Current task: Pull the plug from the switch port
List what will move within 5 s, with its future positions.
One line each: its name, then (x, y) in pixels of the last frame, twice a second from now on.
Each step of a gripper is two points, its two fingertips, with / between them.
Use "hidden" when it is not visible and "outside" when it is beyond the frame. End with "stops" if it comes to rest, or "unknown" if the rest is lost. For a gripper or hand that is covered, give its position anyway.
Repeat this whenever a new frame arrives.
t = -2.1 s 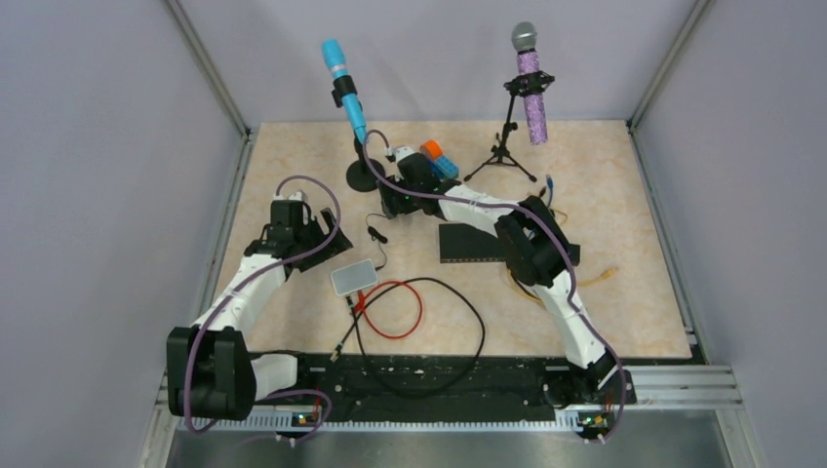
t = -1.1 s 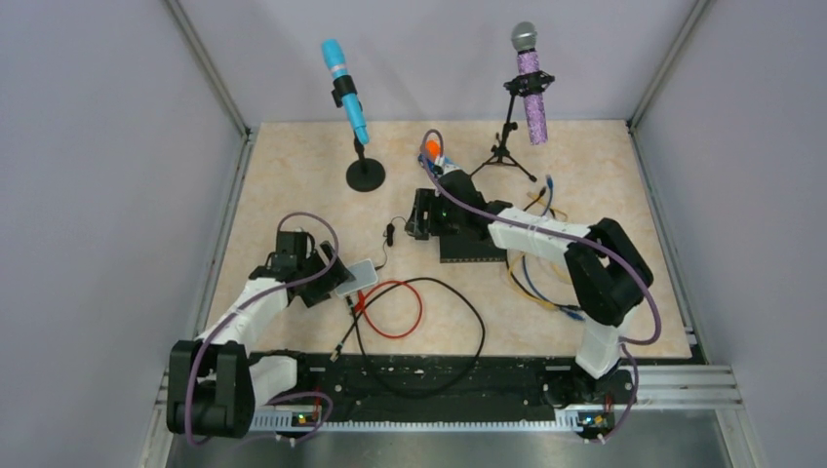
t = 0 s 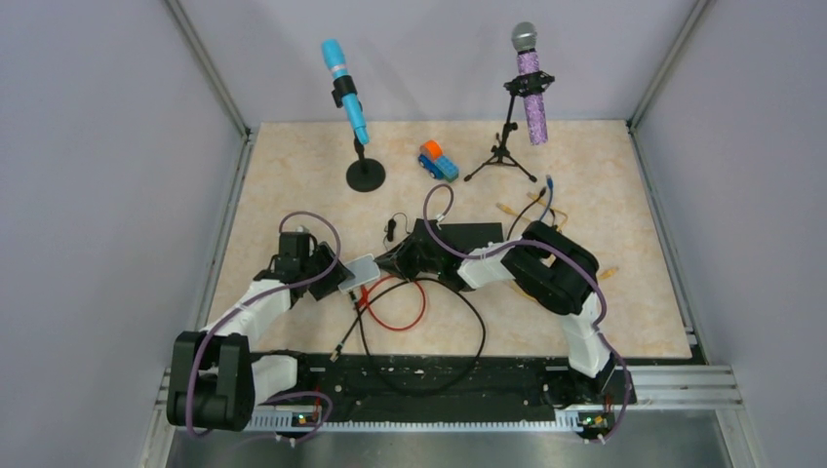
red ethernet cable: (394, 303) (394, 299) (394, 299) (394, 298) (394, 298) (391, 295) (389, 292) (389, 290) (392, 287) stops
black power adapter with thin cord: (404, 238) (404, 237) (404, 237) (404, 237) (404, 237) (404, 237) (404, 237) (404, 237) (409, 232) (418, 227) (427, 222)
robot's left gripper: (337, 286)/(352, 274) (328, 286)/(353, 271) (337, 254)/(370, 254) (340, 247)/(362, 272) (347, 260)/(360, 287) (337, 265)/(352, 288) (337, 265)/(351, 285) (337, 264)/(351, 284) (340, 261)/(354, 281) stops
robot's right gripper: (378, 260)/(380, 264) (380, 254)/(384, 260) (386, 251)/(391, 256) (386, 251)/(391, 257) (385, 251)/(389, 257) (379, 253)/(383, 259) (372, 251)/(375, 256) (370, 256)/(371, 257) (378, 251)/(378, 251) (408, 230)/(408, 230) (407, 226)/(409, 229)

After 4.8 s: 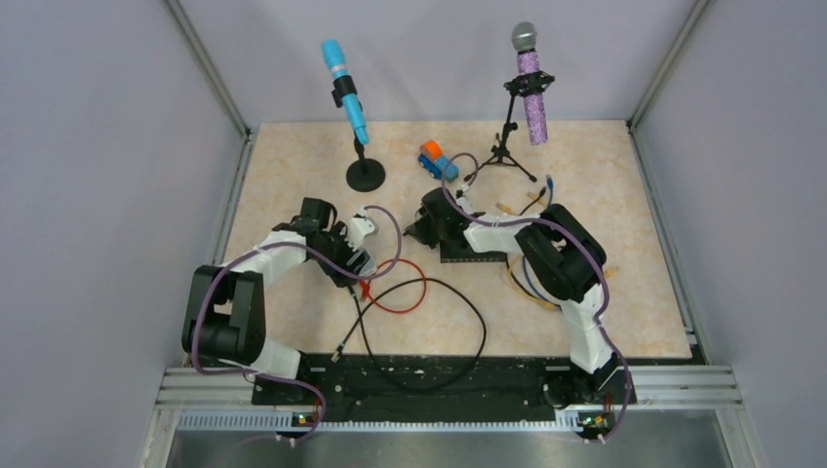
small grey network switch: (357, 265) (356, 265) (353, 266) (351, 266) (351, 266) (350, 264) (355, 259) (367, 257) (377, 256) stops
red ethernet cable: (394, 286) (394, 286) (394, 286) (394, 286) (393, 286) (390, 284) (391, 280) (403, 275) (414, 271) stops
black ethernet cable: (413, 332) (413, 332) (413, 332) (413, 332) (413, 332) (413, 330) (412, 328) (425, 324) (439, 319) stops
robot's left gripper: (340, 260)/(355, 280) (339, 256)/(358, 281) (313, 234)/(344, 249) (300, 256)/(334, 244) (321, 275)/(350, 261) (333, 273)/(355, 261) (331, 272)/(358, 259) (329, 252)/(360, 250) (353, 249)/(378, 265) (361, 256)/(381, 273) (359, 258)/(379, 273)
robot's right gripper: (409, 230)/(409, 230) (397, 226)/(416, 235) (388, 251)/(402, 254) (365, 273)/(374, 273) (365, 286)/(372, 287) (358, 281)/(365, 285) (362, 276)/(362, 276) (380, 271)/(380, 271) (387, 274)/(387, 274) stops

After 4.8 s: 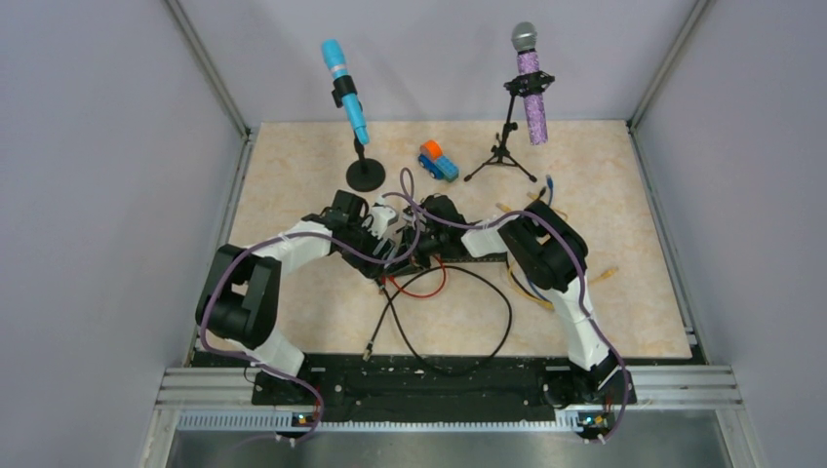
small grey network switch: (379, 257) (372, 257) (366, 257) (364, 258) (362, 260) (361, 260) (360, 260) (360, 260) (362, 259) stops
red ethernet cable: (416, 271) (419, 277) (422, 265) (415, 221) (414, 221) (417, 232) (420, 234) stops
robot's left gripper: (360, 257)/(379, 273) (353, 257)/(374, 272) (339, 251)/(366, 267) (314, 241)/(350, 246) (289, 249)/(323, 235) (293, 255)/(327, 241) (286, 261)/(321, 245) (286, 263)/(320, 247) (287, 261)/(322, 247) (300, 249)/(337, 251) (333, 252)/(358, 275)
robot's right gripper: (388, 275)/(388, 275) (394, 281)/(394, 281) (392, 262)/(392, 262) (384, 211)/(384, 211) (386, 227)/(387, 228) (384, 222)/(398, 224) (392, 251)/(406, 252) (371, 288)/(382, 290) (364, 286)/(371, 289) (368, 286)/(368, 286) (374, 285)/(374, 285)

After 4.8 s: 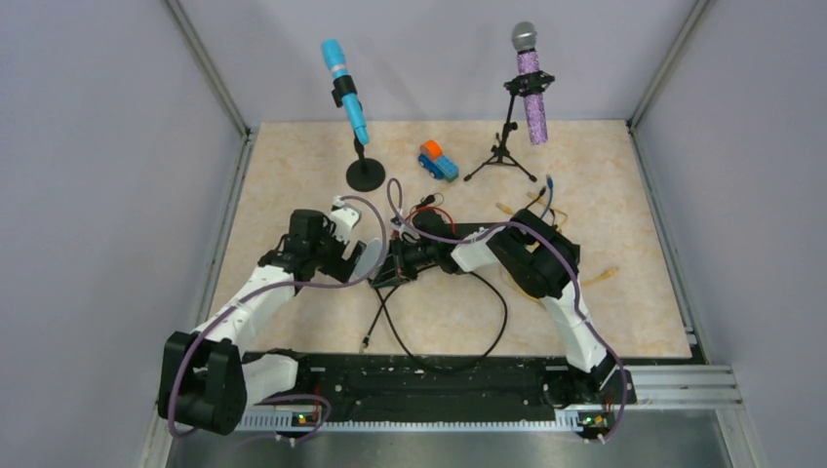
robot's left gripper: (323, 247)/(352, 266) (344, 253)/(363, 279) (347, 260)/(362, 280) stops
robot's right gripper: (375, 285)/(375, 285) (374, 286)/(374, 286) (374, 285)/(374, 285) (368, 276)/(371, 279) (366, 269)/(370, 274) (368, 268)/(370, 271) stops

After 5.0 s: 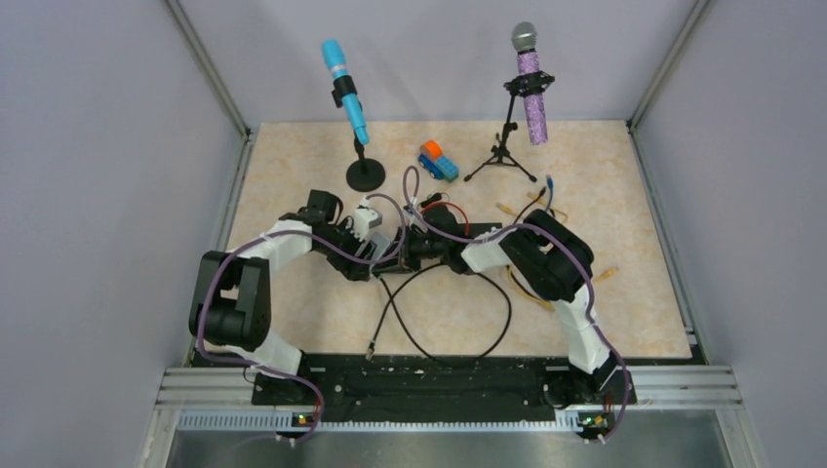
small grey network switch: (376, 251) (361, 246) (357, 246) (368, 251) (367, 251) (366, 251) (367, 251) (370, 251) (370, 251) (371, 251) (378, 257)
robot's left gripper: (351, 261)/(366, 276) (327, 251)/(345, 266) (330, 251)/(347, 268) (346, 257)/(361, 274) (345, 257)/(360, 274) (343, 258)/(359, 273) (343, 258)/(359, 273) (342, 258)/(359, 273) (343, 258)/(359, 272) (342, 257)/(359, 272) (347, 262)/(364, 275)

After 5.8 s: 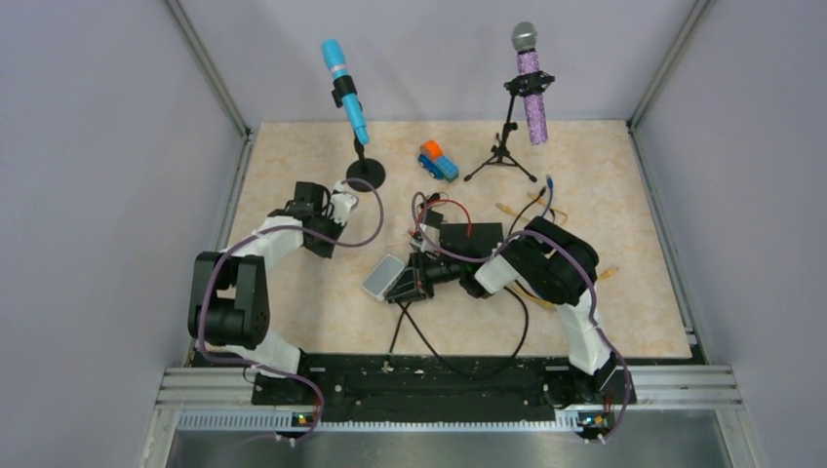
robot's left gripper: (330, 250)/(331, 251) (355, 231)/(380, 242) (363, 242)/(387, 259) (375, 262)/(396, 283) (378, 254)/(396, 270) (376, 251)/(398, 270) (376, 253)/(395, 268) (378, 252)/(399, 264) stops
robot's right gripper: (388, 298)/(388, 298) (387, 296)/(387, 297) (392, 288)/(398, 293) (411, 283)/(418, 286) (413, 281)/(422, 284) (413, 282)/(422, 286) (405, 280)/(413, 284) (393, 276)/(400, 283) (388, 275)/(394, 282) stops

